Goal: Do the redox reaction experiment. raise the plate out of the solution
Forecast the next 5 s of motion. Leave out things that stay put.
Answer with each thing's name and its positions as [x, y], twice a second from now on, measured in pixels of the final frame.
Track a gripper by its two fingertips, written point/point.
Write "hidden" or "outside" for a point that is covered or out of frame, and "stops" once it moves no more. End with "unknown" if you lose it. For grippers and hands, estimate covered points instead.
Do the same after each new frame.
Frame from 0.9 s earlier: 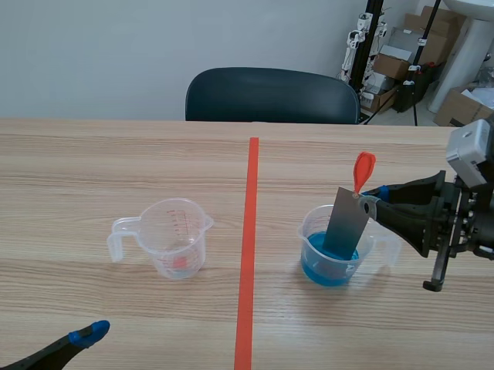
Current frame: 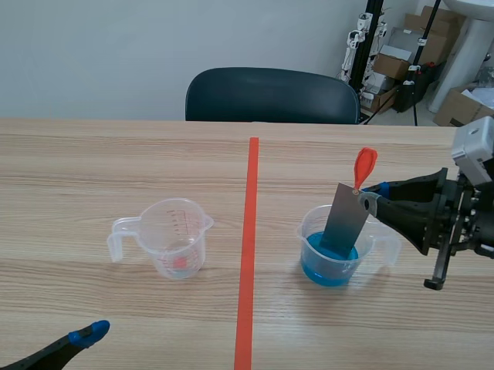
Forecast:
metal plate with orange loop: [347, 214] [353, 205] [359, 197] [362, 181] [373, 161] [385, 136] [376, 130] [374, 137] [374, 134] stops
robot's left gripper: [98, 333]/outside [98, 333]/outside [98, 333]/outside [98, 333]/outside [58, 358]/outside outside outside [15, 161]/[15, 161] [104, 167]/[104, 167] [187, 150]/[187, 150] [231, 152]/[231, 152]
robot's right gripper: [368, 195]/[368, 195] [369, 194]/[369, 193] [386, 179]/[387, 178] [394, 166]/[394, 166] [399, 141]/[399, 141] [416, 108]/[416, 107] [410, 95]/[410, 95] [406, 103]/[406, 103] [410, 91]/[410, 91] [404, 97]/[404, 97] [404, 97]/[404, 97]

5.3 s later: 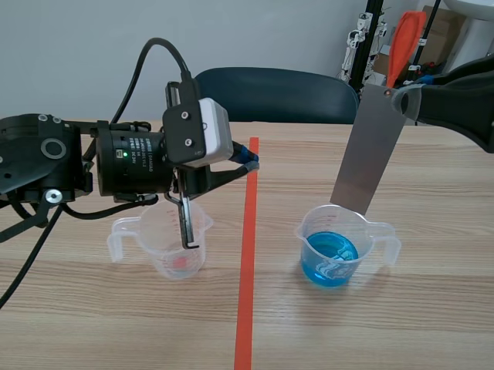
robot's left gripper: [248, 155]/[248, 155] [265, 152]/[265, 152] [290, 149]/[290, 149] [289, 155]/[289, 155] [290, 155]/[290, 155] [283, 176]/[283, 176] [277, 177]/[277, 177] stops

